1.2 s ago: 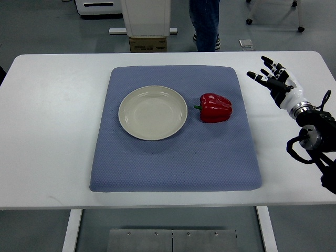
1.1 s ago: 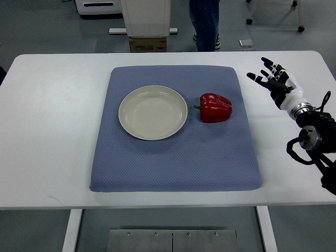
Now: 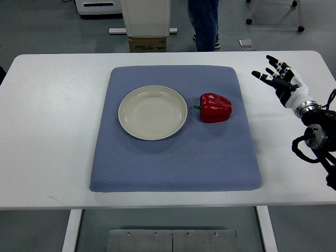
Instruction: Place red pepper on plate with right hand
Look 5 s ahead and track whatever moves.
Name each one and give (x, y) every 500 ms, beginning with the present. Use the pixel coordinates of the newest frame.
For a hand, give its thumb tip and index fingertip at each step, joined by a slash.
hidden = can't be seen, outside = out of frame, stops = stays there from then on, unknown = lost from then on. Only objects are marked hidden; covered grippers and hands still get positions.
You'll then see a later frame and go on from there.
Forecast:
red bell pepper: (215, 108) (215, 108) (215, 108) (215, 108) (215, 108) (215, 108) (215, 108) (215, 108) (215, 109) (199, 100) (181, 90)
right robot hand: (252, 72)/(267, 56) (256, 67)/(272, 50) (258, 63)/(274, 45) (252, 65)/(266, 45) (238, 70)/(245, 42) (221, 97)/(218, 64) (210, 117)/(200, 83) (210, 120)/(200, 87) (213, 122)/(204, 93) (197, 113)/(189, 85) (179, 104)/(173, 75)

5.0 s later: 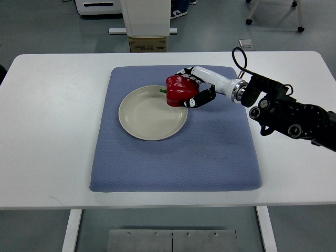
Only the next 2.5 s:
red bell pepper: (182, 90) (152, 99) (149, 110) (150, 114) stops
right robot hand: (180, 104)/(174, 75) (151, 113)/(143, 84) (148, 123)/(140, 94) (151, 128)/(139, 98) (173, 105)/(168, 72) (208, 79)/(215, 52)

